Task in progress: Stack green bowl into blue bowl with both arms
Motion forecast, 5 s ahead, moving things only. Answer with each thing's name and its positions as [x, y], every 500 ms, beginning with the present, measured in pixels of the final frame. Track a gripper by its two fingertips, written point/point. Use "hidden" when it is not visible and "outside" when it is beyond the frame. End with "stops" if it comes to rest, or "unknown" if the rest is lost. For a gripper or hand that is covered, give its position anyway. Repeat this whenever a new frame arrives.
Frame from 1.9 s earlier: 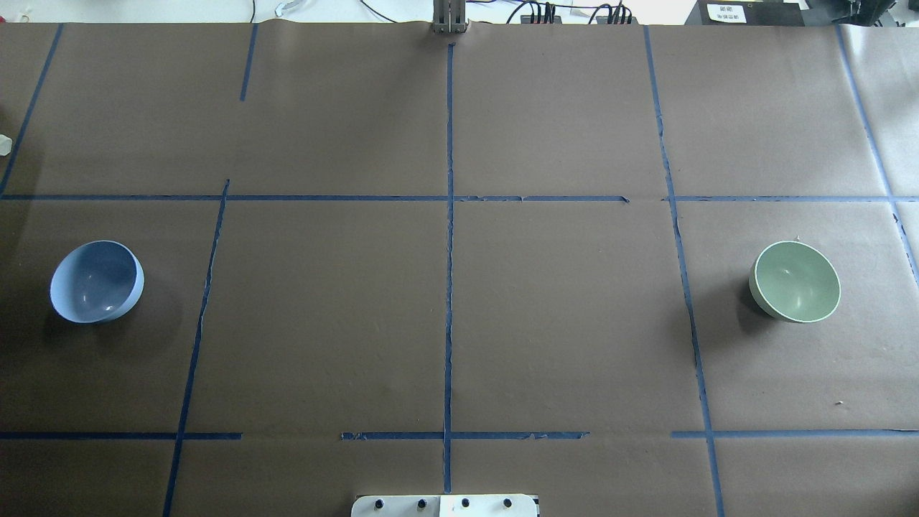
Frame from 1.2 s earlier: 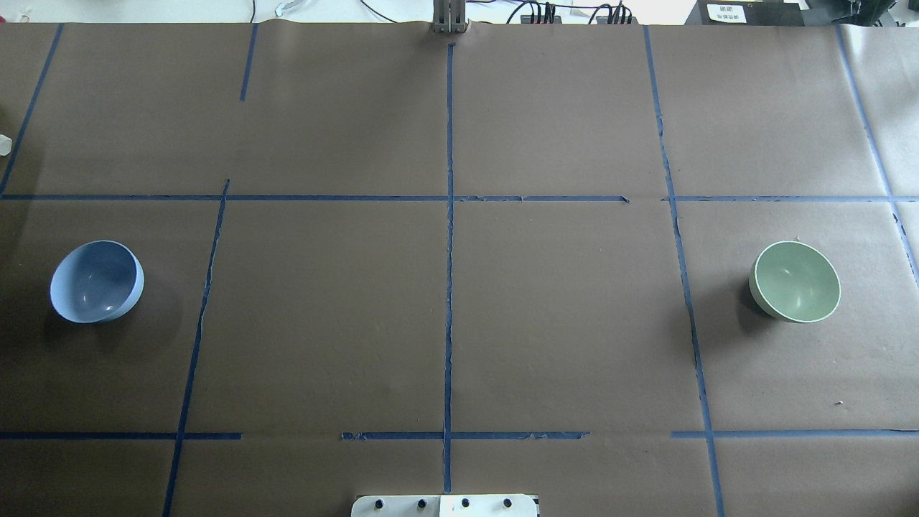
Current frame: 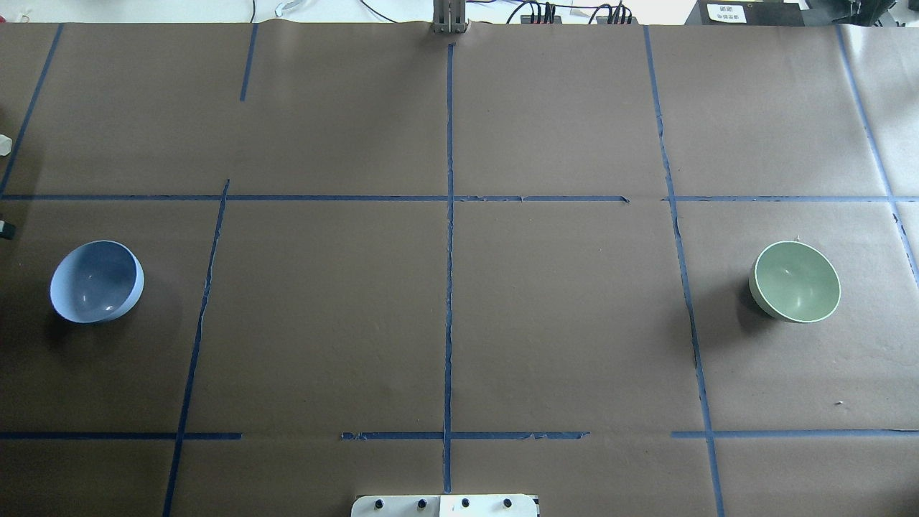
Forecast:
blue bowl: [98, 281] [98, 281] [112, 287] [198, 280] [303, 269] [408, 258] [445, 277] [450, 283] stops
robot's left gripper: outside/[10, 231] [47, 285]/[98, 284] [79, 299]/[106, 297] [116, 265]/[121, 264] [276, 237]/[280, 236] [389, 261]/[393, 260] [411, 289]/[415, 289] [407, 291]/[429, 288] [320, 235]/[375, 229] [81, 152]/[141, 167] outside
robot's right gripper: outside outside outside outside outside outside outside outside outside outside [888, 199]/outside

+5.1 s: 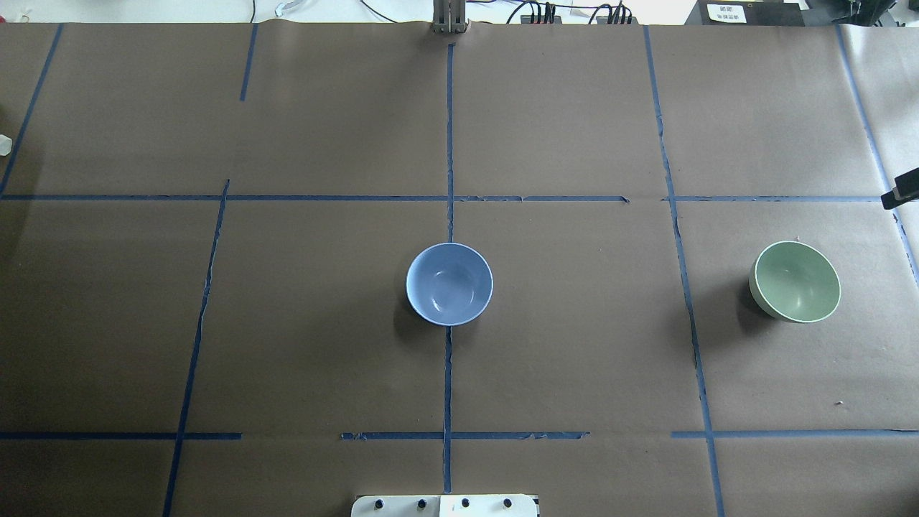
green bowl: [795, 281] [795, 281] [795, 281] [795, 281] [757, 265] [662, 226] [560, 223] [451, 261] [441, 277] [451, 281] [449, 281]
robot's right gripper: [884, 204]/outside [860, 225]/[906, 228] [807, 259]/[853, 261] [813, 285]/[843, 285] [817, 286]/[820, 286] [733, 237]/[736, 237] [568, 233]/[571, 234] [474, 279]/[477, 280] [479, 292]/[482, 293] [489, 298]/[491, 299] [476, 277]/[509, 288]

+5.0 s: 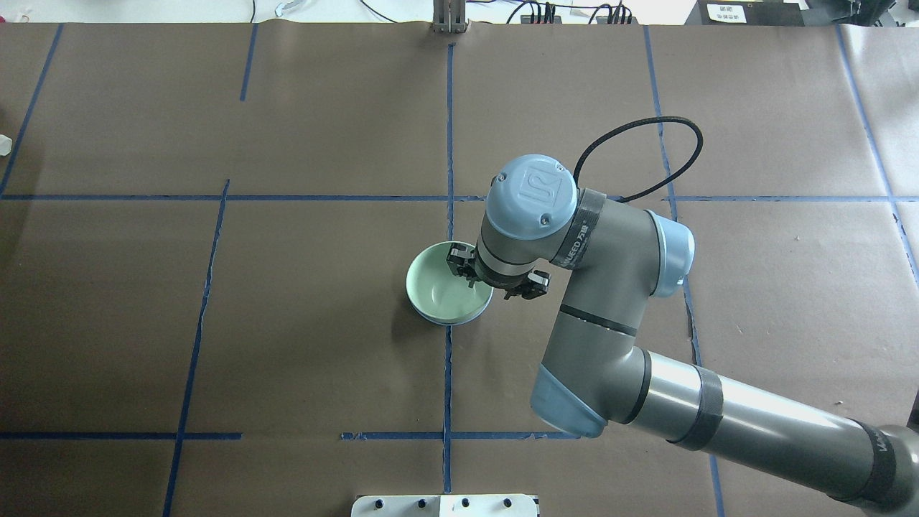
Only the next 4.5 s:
robot's right gripper: [476, 282]/[505, 291] [589, 182]/[646, 188] [842, 150]/[898, 137] outside outside outside stops

